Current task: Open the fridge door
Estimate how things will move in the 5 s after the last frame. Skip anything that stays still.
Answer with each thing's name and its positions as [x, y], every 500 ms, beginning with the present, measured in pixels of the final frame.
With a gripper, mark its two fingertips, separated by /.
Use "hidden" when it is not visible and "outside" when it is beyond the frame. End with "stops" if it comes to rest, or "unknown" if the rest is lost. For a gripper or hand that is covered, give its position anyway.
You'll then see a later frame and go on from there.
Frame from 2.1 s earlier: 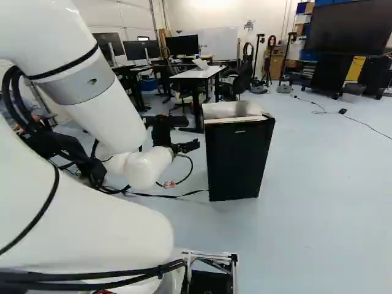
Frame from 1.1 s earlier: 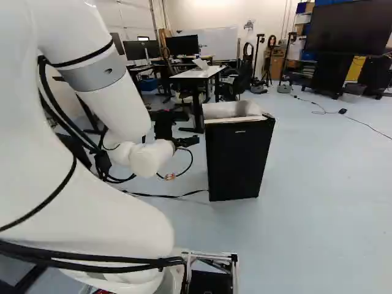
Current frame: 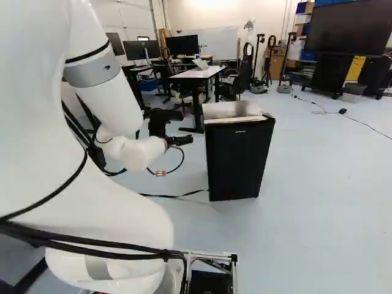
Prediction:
robot's right gripper: [165, 134]/[190, 137] [162, 132]/[186, 135] [159, 132]/[183, 137] [156, 131]/[179, 138] [156, 133]/[178, 141] [162, 134]/[181, 143] [171, 137]/[187, 147] [180, 137]/[194, 150] [187, 135]/[199, 149] [191, 133]/[202, 147] [195, 132]/[206, 146]

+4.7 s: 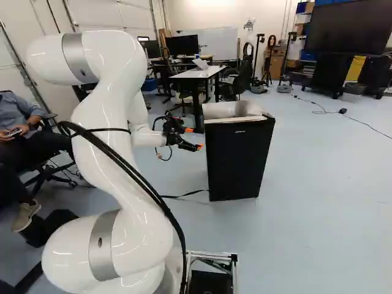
robot's right gripper: [193, 132]/[204, 146] [197, 131]/[207, 146] [201, 131]/[211, 146] [201, 131]/[212, 145] [201, 133]/[213, 143] [200, 132]/[212, 142] [200, 131]/[211, 142] [200, 131]/[212, 141] [202, 131]/[213, 141] stops

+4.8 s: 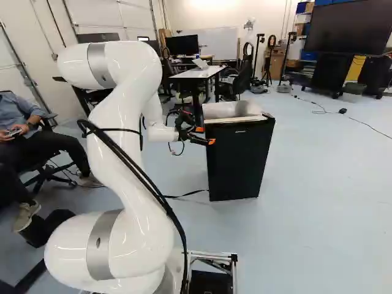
black mini fridge door: [238, 160] [238, 162] [240, 165] [242, 169] [244, 171] [244, 171] [245, 172] [249, 175] [254, 178] [260, 180] [267, 182]
robot's right gripper: [204, 131]/[215, 141] [206, 134]/[217, 145] [208, 143]/[217, 156] [210, 153]/[217, 169] [213, 154]/[219, 171] [219, 151]/[223, 168] [226, 149]/[229, 167] [238, 150]/[239, 169] [252, 153]/[250, 173] [266, 155]/[262, 177] [280, 158]/[274, 180]

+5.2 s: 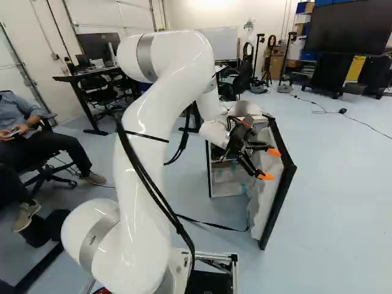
black mini fridge door: [269, 182] [269, 182] [275, 182] [282, 182] [286, 181] [284, 182] [279, 182] [275, 183] stops
robot's right gripper: [280, 158]/[274, 180] [282, 152]/[276, 175] [287, 146]/[281, 167] [292, 140]/[286, 162] [295, 138]/[289, 159] [292, 139]/[287, 160] [283, 137]/[283, 158] [271, 137]/[276, 156] [260, 140]/[267, 158] [257, 140]/[264, 159] [254, 137]/[263, 155]

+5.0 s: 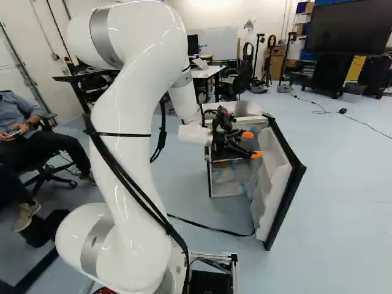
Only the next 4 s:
robot's right gripper: [254, 137]/[263, 155] [247, 132]/[260, 149] [236, 126]/[253, 141] [218, 123]/[239, 134] [199, 125]/[223, 133] [184, 131]/[209, 135] [174, 136]/[201, 138] [169, 140]/[196, 140] [169, 140]/[196, 141]

